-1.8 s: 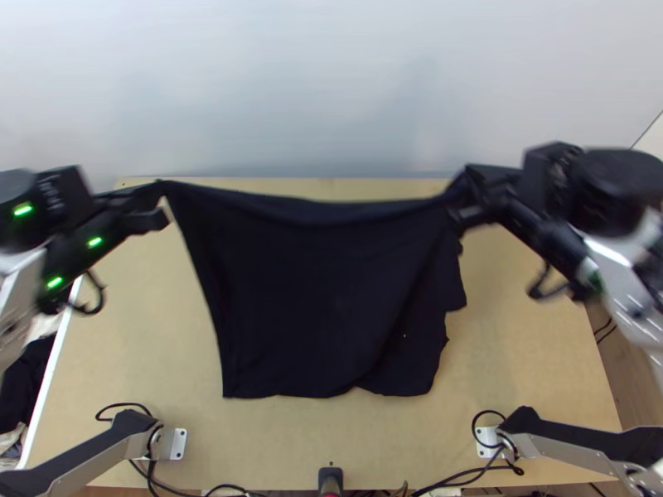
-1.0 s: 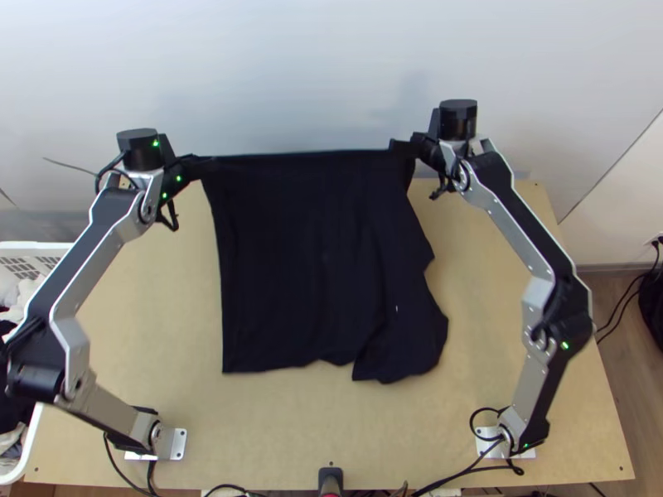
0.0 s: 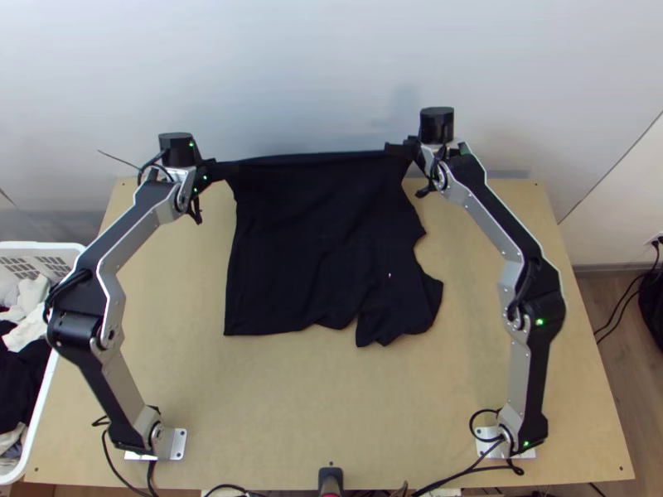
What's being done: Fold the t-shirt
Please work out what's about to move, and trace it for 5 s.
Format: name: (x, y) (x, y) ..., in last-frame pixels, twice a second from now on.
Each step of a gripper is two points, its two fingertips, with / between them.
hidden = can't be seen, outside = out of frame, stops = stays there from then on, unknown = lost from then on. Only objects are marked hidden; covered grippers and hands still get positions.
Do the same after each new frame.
black t-shirt: (326, 245) (331, 261) (335, 268) (336, 270) (336, 270) (336, 270) (336, 270) (336, 270) (335, 269) (335, 268) (331, 266)
robot's left gripper: (212, 163)/(212, 163) (220, 196)/(220, 196) (226, 232)/(226, 232) (230, 258)/(235, 258) (211, 278)/(232, 275) (212, 313)/(233, 312) (224, 325)/(241, 325) (234, 322)/(235, 322) (227, 305)/(227, 305) (223, 302)/(224, 302) (217, 298)/(217, 298)
robot's right gripper: (419, 136)/(419, 136) (418, 171)/(419, 171) (417, 211)/(418, 211) (413, 239)/(421, 239) (421, 224)/(457, 231) (432, 238)/(472, 245) (437, 253)/(477, 259) (423, 273)/(462, 276) (410, 322)/(444, 321) (404, 327)/(430, 326) (415, 287)/(415, 287)

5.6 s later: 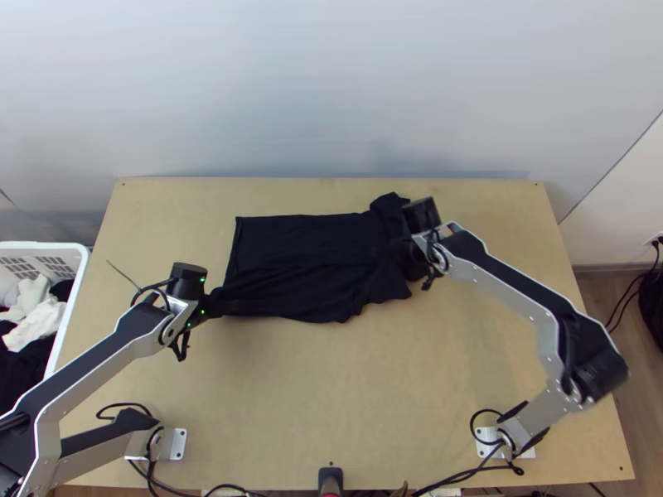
black t-shirt: (325, 263) (326, 263) (325, 264) (324, 264) (322, 264) (316, 274) (315, 277) (317, 273) (320, 269) stops
robot's left gripper: (215, 302)/(215, 302) (212, 303)/(212, 303) (210, 301)/(210, 301) (207, 305)/(207, 305) (205, 305)/(205, 305) (192, 309)/(192, 309) (187, 333)/(188, 333) (191, 296)/(191, 296) (191, 246)/(191, 246) (195, 246)/(208, 242) (191, 264)/(221, 257)
robot's right gripper: (393, 245)/(396, 245) (411, 262)/(437, 264) (400, 296)/(430, 299) (385, 305)/(411, 306) (400, 299)/(400, 299) (417, 306)/(417, 306) (419, 335)/(419, 335) (403, 273)/(403, 273) (391, 225)/(391, 225) (389, 221)/(393, 222) (379, 207)/(409, 216)

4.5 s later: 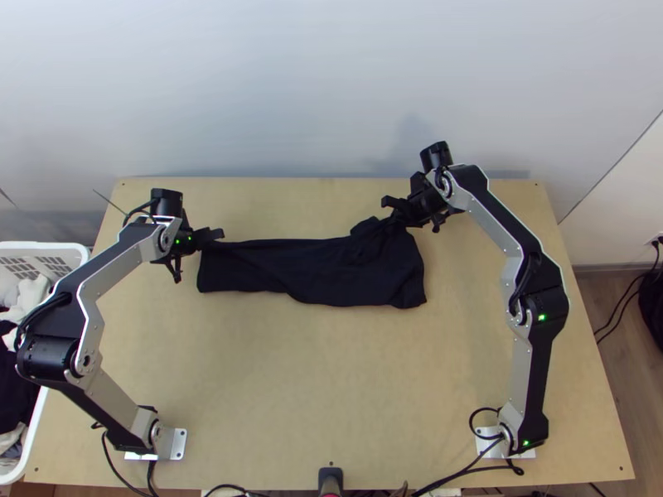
black t-shirt: (322, 267) (322, 267) (321, 266) (323, 267) (324, 263) (333, 262) (346, 264) (360, 266) (364, 268) stops
robot's left gripper: (194, 247)/(209, 242) (192, 265)/(221, 258) (206, 276)/(236, 271) (227, 277)/(229, 277) (226, 248)/(228, 248) (231, 223)/(233, 223) (274, 217)/(275, 217) (345, 232)/(346, 233) (365, 240)/(387, 247) (334, 228)/(373, 239) (233, 251)/(274, 257)
robot's right gripper: (388, 220)/(394, 222) (379, 206)/(409, 216) (356, 225)/(388, 230) (341, 242)/(373, 243) (323, 263)/(355, 262) (326, 277)/(357, 275) (370, 215)/(402, 221) (410, 205)/(443, 216) (420, 216)/(453, 228) (398, 227)/(432, 233) (331, 260)/(364, 257)

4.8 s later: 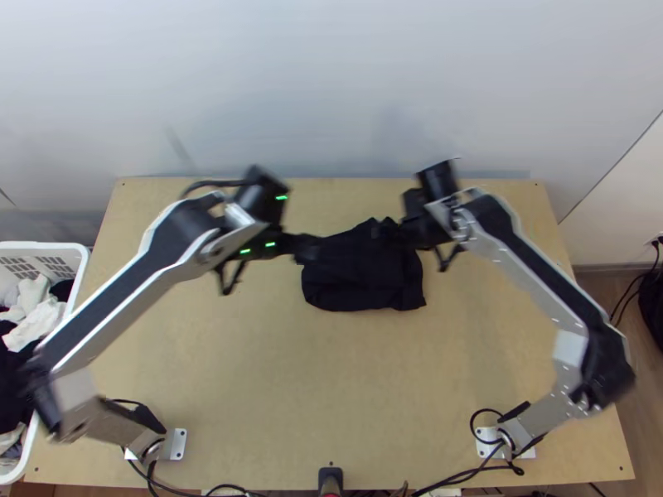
black t-shirt: (364, 269) (366, 271) (393, 264) (463, 245) (512, 236) (519, 235) (526, 234) stops
robot's left gripper: (275, 237)/(315, 247) (204, 264)/(245, 266) (179, 282)/(220, 280) (173, 288)/(213, 285) (158, 290)/(199, 286) (118, 283)/(163, 275) (97, 299)/(142, 291) (110, 315)/(152, 309) (117, 320)/(159, 314) stops
robot's right gripper: (359, 242)/(393, 243) (326, 284)/(357, 277) (364, 282)/(394, 280) (440, 244)/(469, 255) (487, 222)/(514, 238) (488, 181)/(521, 193) (447, 239)/(488, 237) (477, 278)/(520, 280) (475, 288)/(518, 290) (479, 299)/(523, 297) (473, 304)/(516, 301)

